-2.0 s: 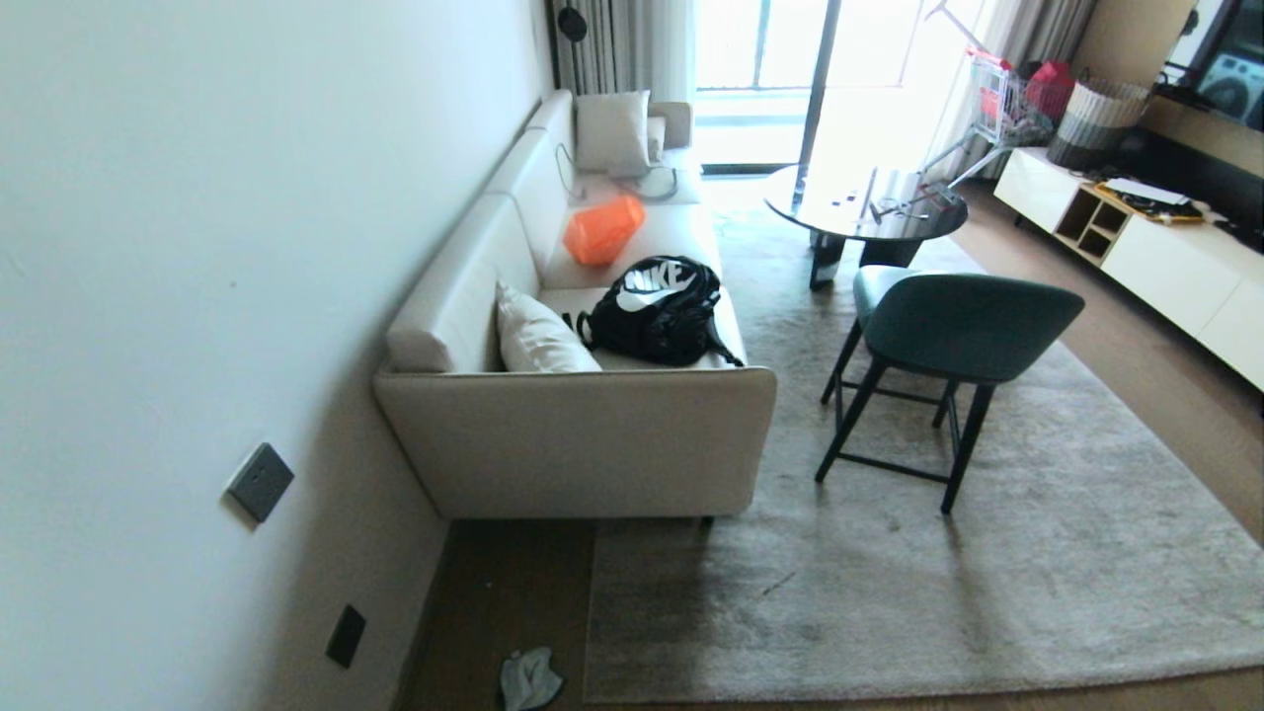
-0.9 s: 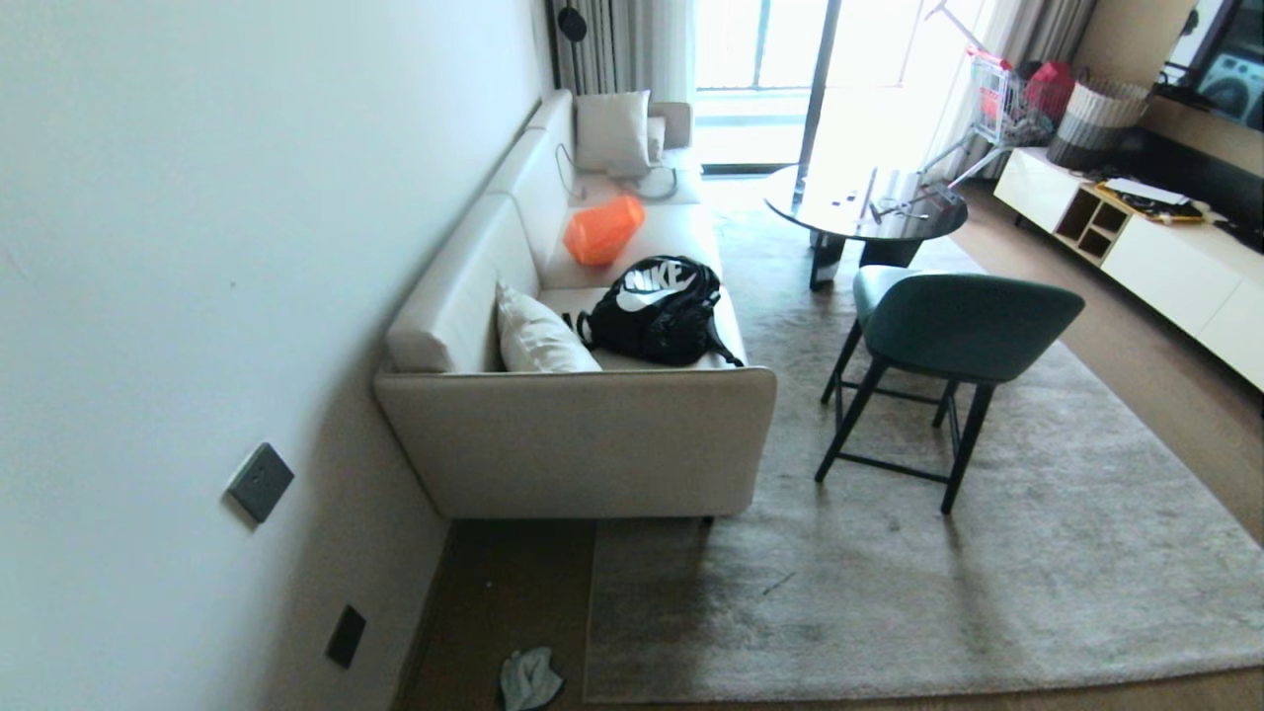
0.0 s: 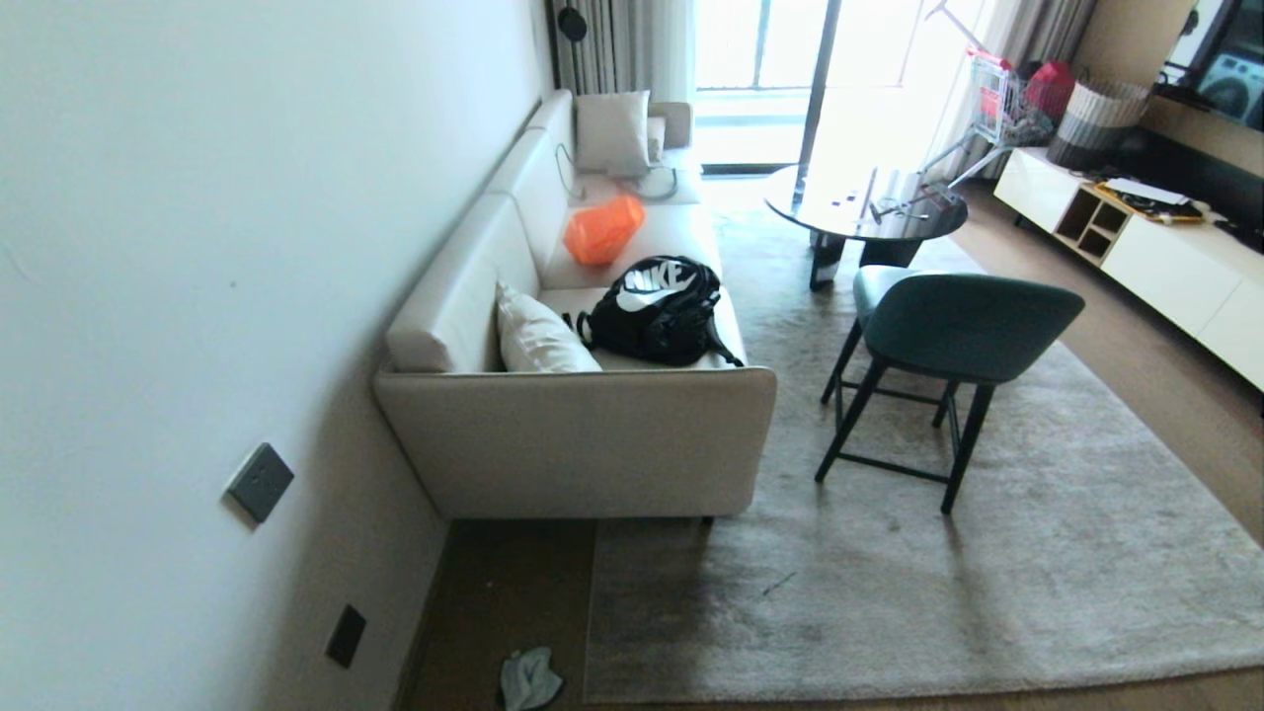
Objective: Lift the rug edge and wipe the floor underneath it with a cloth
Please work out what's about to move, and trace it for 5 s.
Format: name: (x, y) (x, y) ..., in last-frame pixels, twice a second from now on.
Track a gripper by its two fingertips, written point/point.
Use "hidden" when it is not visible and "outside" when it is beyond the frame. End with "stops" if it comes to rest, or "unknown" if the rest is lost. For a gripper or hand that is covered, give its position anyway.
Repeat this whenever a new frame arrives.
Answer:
light grey cloth: (527, 679) (527, 679) (527, 679) (525, 675) (523, 670) (519, 659) (512, 646) (506, 633) (500, 620) stops

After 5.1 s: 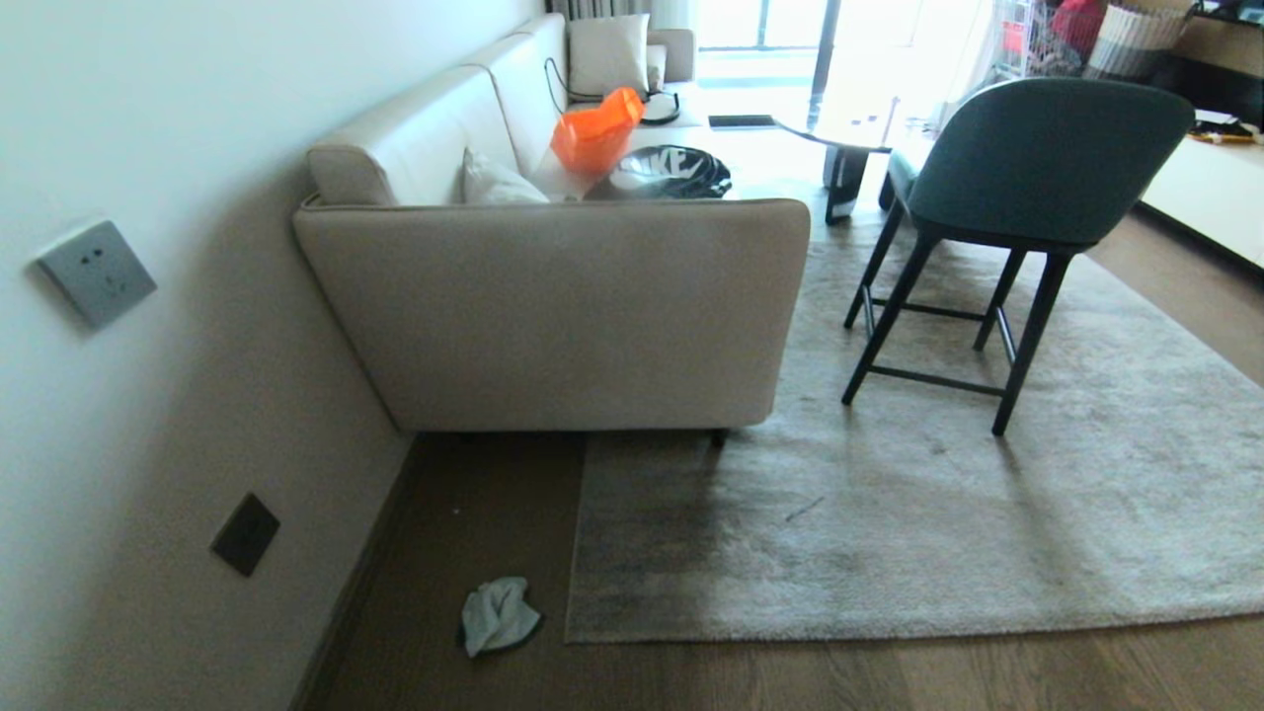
light grey cloth: (500, 614) (500, 614) (500, 614) (499, 610) (496, 586) (494, 562) (490, 538) (484, 512) (477, 486) (468, 462) (458, 438)

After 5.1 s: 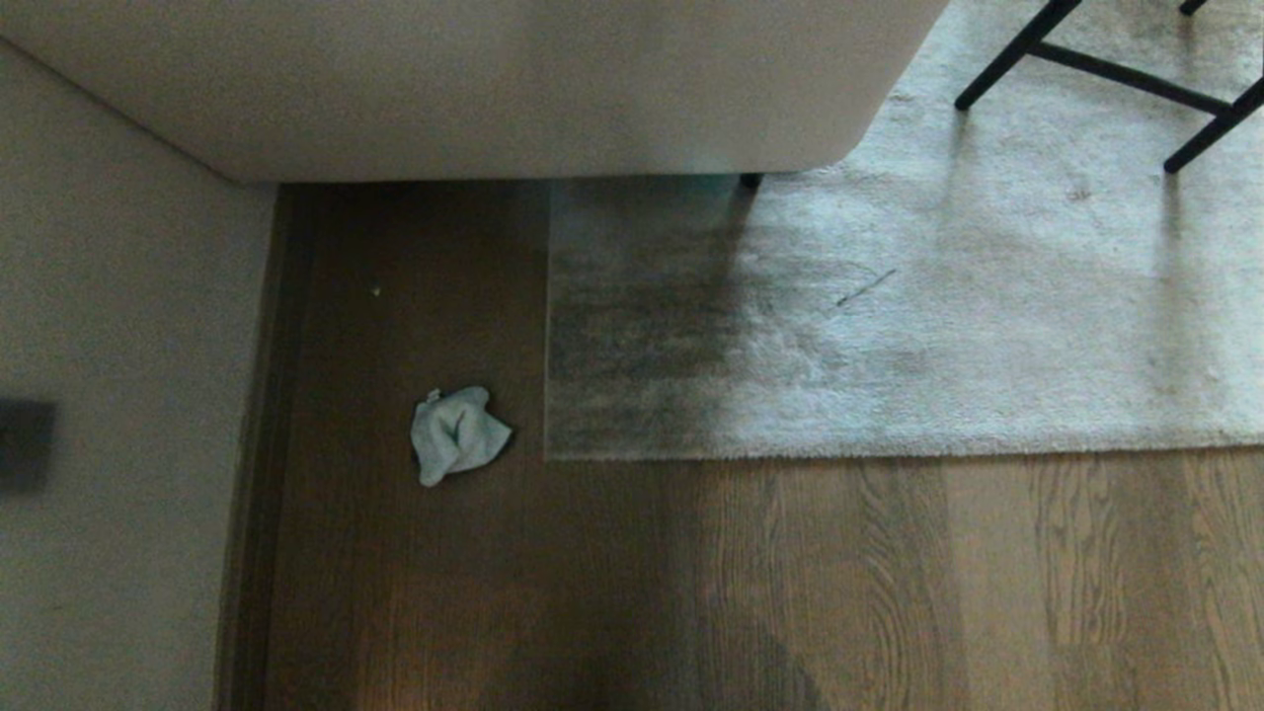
light grey cloth: (456, 434) (443, 410) (423, 386) (404, 369) (385, 353) (367, 338) stops
robot's left gripper: outside outside outside outside outside outside outside outside outside (144, 660)/(147, 661) (175, 593)/(178, 594)

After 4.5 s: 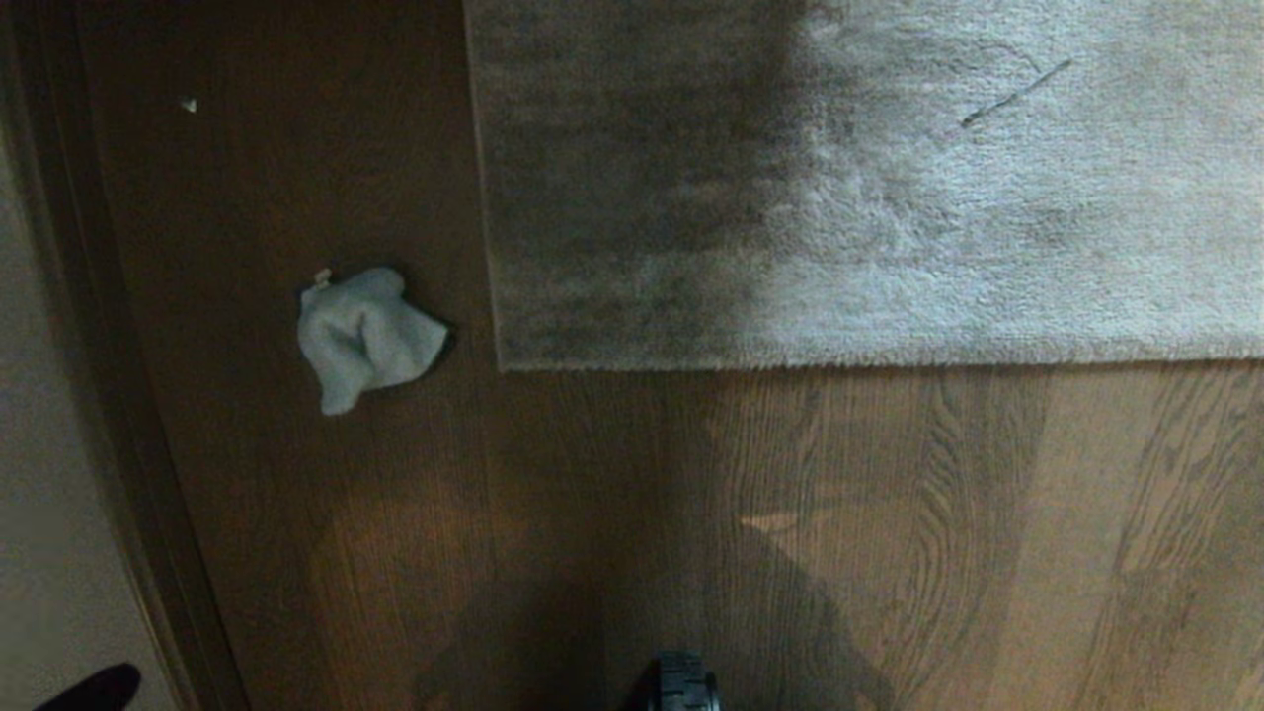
robot's left gripper: (141, 665)/(144, 666) (172, 594)/(175, 595) (229, 522)/(231, 522) (264, 494)/(319, 506) (274, 416)/(358, 437) (262, 356)/(359, 373) (269, 320)/(367, 335) (291, 313)/(386, 326) (314, 313)/(403, 325) (327, 319)/(413, 331) (336, 326)/(420, 338)

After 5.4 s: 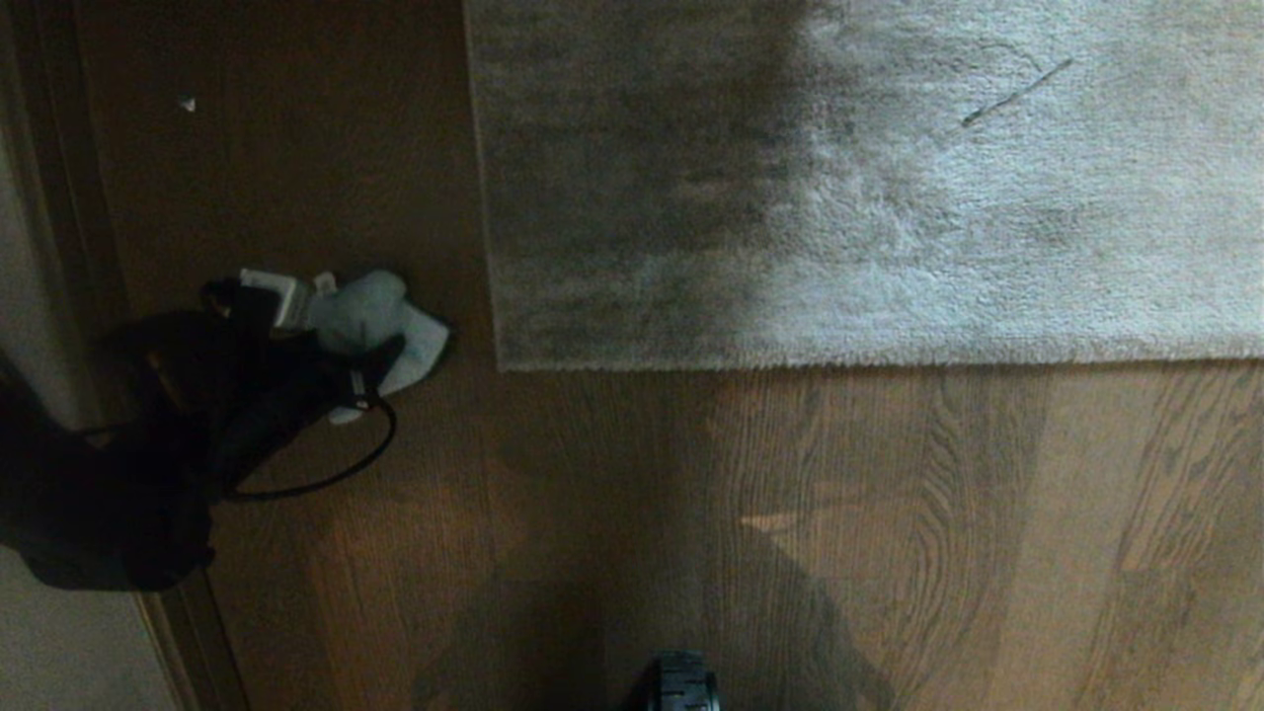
light grey cloth: (371, 342) (369, 344) (357, 344) (319, 363) (278, 412) (229, 478) (192, 539) (193, 659) (194, 685) (124, 690) (95, 693)
robot's left gripper: (351, 330)/(408, 339) (372, 331)/(378, 332) (359, 331)/(365, 332) (323, 348)/(330, 349) (287, 399)/(295, 400) (240, 456)/(249, 457) (208, 499)/(217, 501) (202, 635)/(210, 638) outside outside outside

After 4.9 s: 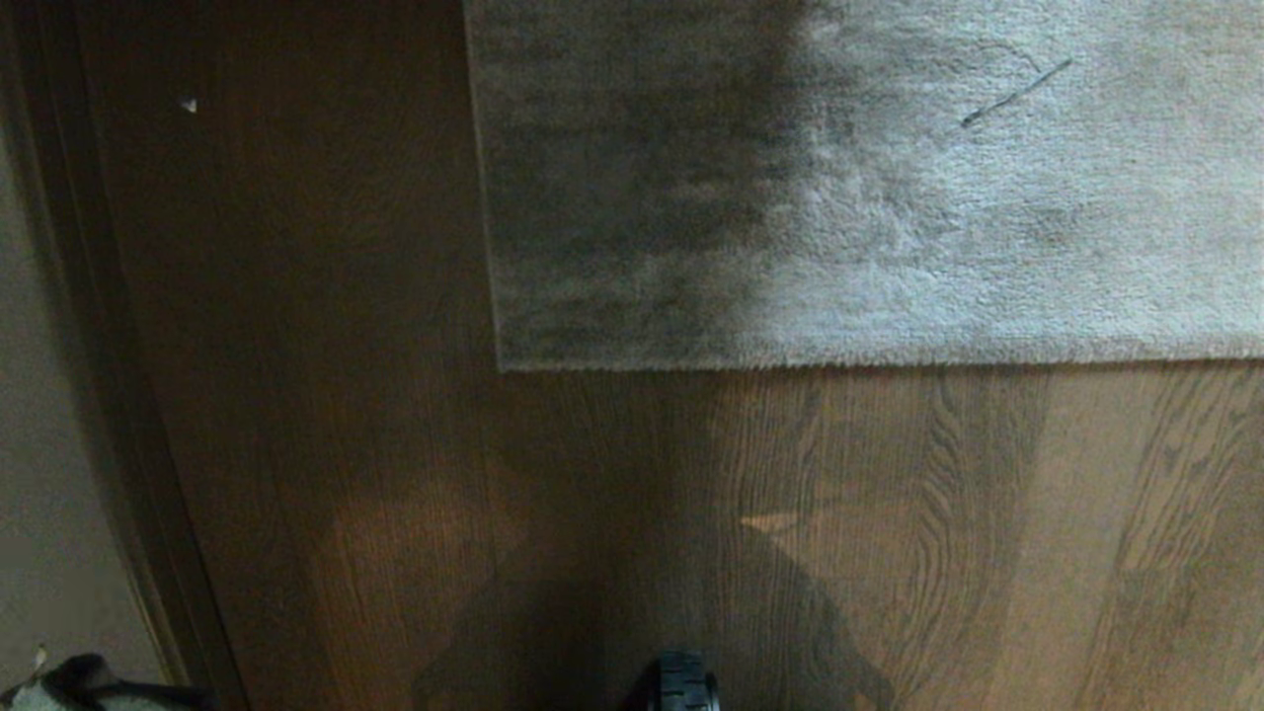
robot's right gripper: outside outside outside outside outside outside outside (1177, 514)/(1179, 511) (930, 446)/(931, 444) (784, 413)/(785, 412) (743, 418)/(745, 419)

